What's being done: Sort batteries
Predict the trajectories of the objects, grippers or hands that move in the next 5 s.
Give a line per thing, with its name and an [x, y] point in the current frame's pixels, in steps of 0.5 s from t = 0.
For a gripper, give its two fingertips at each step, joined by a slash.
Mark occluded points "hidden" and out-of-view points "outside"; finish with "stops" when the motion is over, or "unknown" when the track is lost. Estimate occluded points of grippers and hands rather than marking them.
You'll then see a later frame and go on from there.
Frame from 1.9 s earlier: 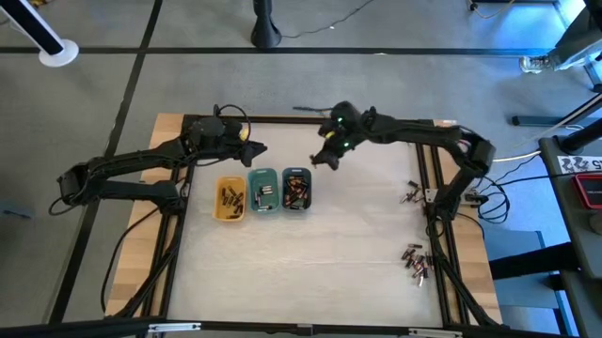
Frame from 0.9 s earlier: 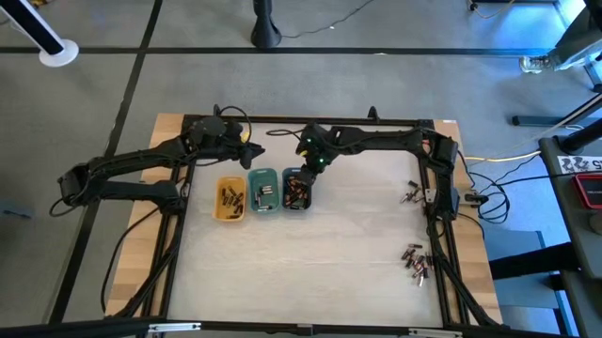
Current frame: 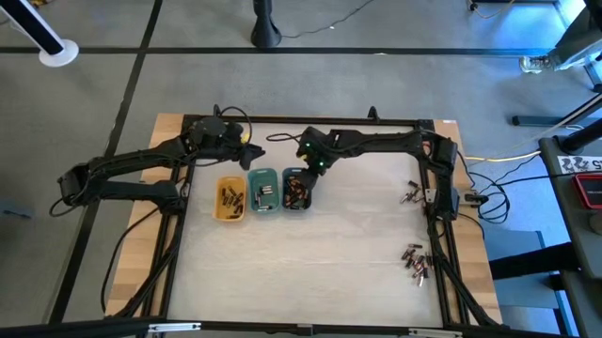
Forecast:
black and copper battery: [413, 184] [413, 184] [413, 184] [413, 184] [413, 184] [411, 182] [402, 174] [357, 173] [302, 185] [300, 196] [300, 196]
robot's left gripper: [262, 149]/[265, 152] [265, 154]/[269, 155] [267, 157]/[270, 160] [268, 164]/[272, 167] [269, 166]/[272, 169] [270, 169]/[272, 172] stops
robot's right gripper: [300, 182]/[304, 177] [331, 160]/[334, 154] [395, 175]/[401, 169] [411, 188]/[417, 182] [409, 186]/[415, 181] [411, 188]/[414, 186] [405, 174]/[406, 173] [354, 162]/[355, 161] [297, 178]/[298, 177] [299, 187]/[302, 183] [299, 184]/[302, 180]

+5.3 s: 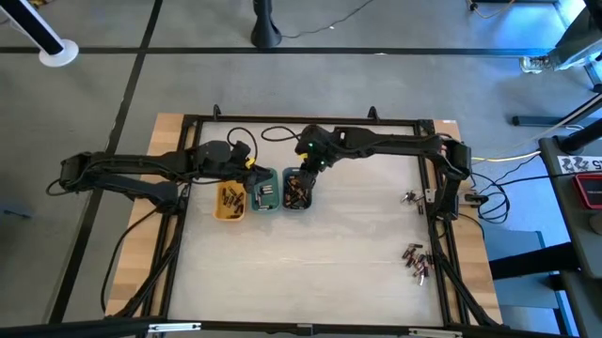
robot's right gripper: [298, 173]/[301, 168] [304, 169]/[307, 164] [342, 152]/[345, 146] [361, 151]/[366, 147] [378, 146]/[384, 143] [396, 135]/[403, 134] stops

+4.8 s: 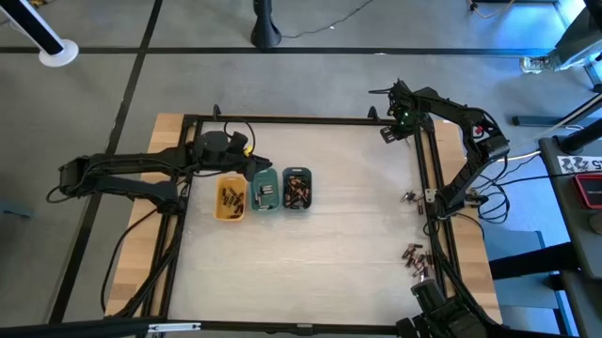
robot's left gripper: [269, 161]/[272, 163] [270, 162]/[272, 165] [270, 162]/[272, 165] [277, 152]/[280, 155] [282, 152]/[285, 156] stops
robot's right gripper: [399, 139]/[404, 136] [398, 139]/[404, 137] [398, 139]/[403, 136] [400, 148]/[406, 145] [402, 181]/[408, 177] [400, 195]/[407, 188] [398, 201]/[412, 189] [398, 202]/[410, 191] [400, 206]/[412, 194] stops

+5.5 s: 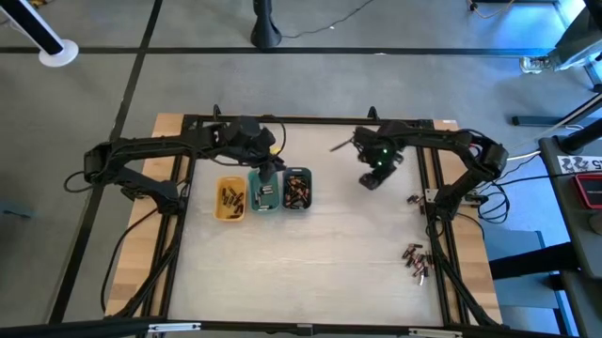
robot's left gripper: [283, 162]/[286, 167] [283, 162]/[285, 168] [294, 163]/[293, 171] [296, 165]/[296, 174] [300, 162]/[299, 179] [304, 161]/[302, 180] [304, 163]/[303, 179] [306, 166]/[305, 177] [305, 171]/[305, 173] [305, 168]/[305, 169] [301, 164]/[302, 166]
robot's right gripper: [373, 190]/[380, 183] [313, 180]/[314, 175] [304, 174]/[303, 171] [302, 178]/[300, 174] [302, 177]/[300, 173] [301, 176]/[299, 172] [301, 176]/[299, 173] [301, 175]/[299, 172] [301, 175]/[299, 173] [300, 174]/[298, 170] [307, 151]/[306, 148]

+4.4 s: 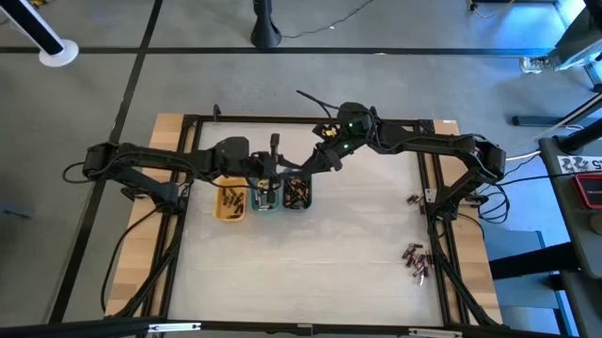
silver and black battery: [301, 171] [304, 165] [280, 187] [279, 192] [279, 192] [273, 193] [265, 193] [262, 195] [261, 196] [258, 197] [255, 197]
robot's left gripper: [305, 169]/[305, 170] [304, 165]/[304, 166] [285, 178]/[286, 179] [291, 181]/[294, 184] [294, 173]/[299, 179] [294, 182]/[295, 191] [302, 184]/[298, 193] [301, 182]/[295, 190] [299, 187]/[293, 195] [297, 190]/[291, 197] [293, 193]/[292, 195]
robot's right gripper: [300, 174]/[299, 171] [305, 157]/[303, 153] [306, 144]/[309, 140] [311, 153]/[313, 148] [315, 158]/[317, 153] [321, 156]/[327, 148] stops

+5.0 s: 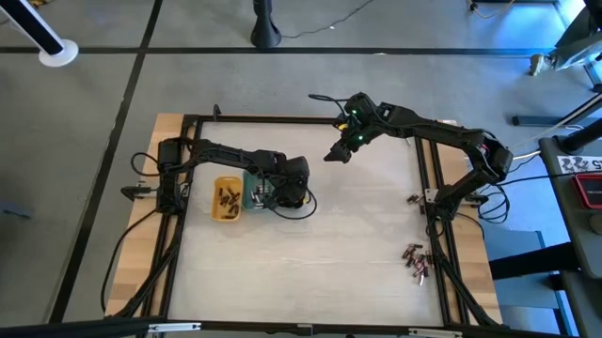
robot's left gripper: [293, 193]/[292, 195] [300, 192]/[299, 194] [277, 175]/[277, 177] [261, 182]/[261, 183] [261, 187]/[263, 192] [264, 180]/[267, 187] [263, 174]/[265, 182] [267, 172]/[269, 180] [271, 169]/[272, 177] [271, 165]/[274, 172] [271, 165]/[274, 172]
robot's right gripper: [324, 159]/[331, 151] [324, 159]/[331, 151] [324, 159]/[331, 151] [324, 157]/[331, 149] [325, 158]/[332, 150] [345, 177]/[353, 170] [386, 213]/[395, 198] [410, 243]/[417, 225] [413, 250]/[419, 235] [408, 255]/[415, 241] [407, 266]/[417, 252]

